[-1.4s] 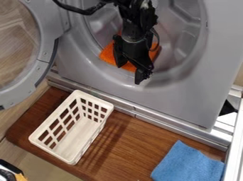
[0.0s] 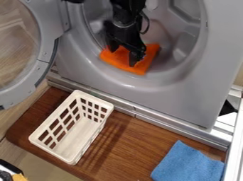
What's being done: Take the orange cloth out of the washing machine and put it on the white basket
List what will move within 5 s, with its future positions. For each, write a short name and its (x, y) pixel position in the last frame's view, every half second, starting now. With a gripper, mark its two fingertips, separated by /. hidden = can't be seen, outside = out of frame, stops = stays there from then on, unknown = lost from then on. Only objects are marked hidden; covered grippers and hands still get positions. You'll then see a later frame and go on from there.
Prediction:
orange cloth: (130, 54) (131, 56) (129, 58) (123, 63) (118, 68) (103, 93) (85, 106) (75, 121) (75, 128) (77, 129) (78, 129)
black robot gripper: (113, 51)/(132, 66) (122, 58)/(133, 67) (125, 62)/(131, 68) (119, 65)/(124, 70) (112, 68)/(117, 73) (98, 93)/(102, 97) (77, 106)/(81, 110) (71, 123)/(76, 127) (77, 127)/(85, 134) (81, 114)/(99, 126) (83, 104)/(107, 118)

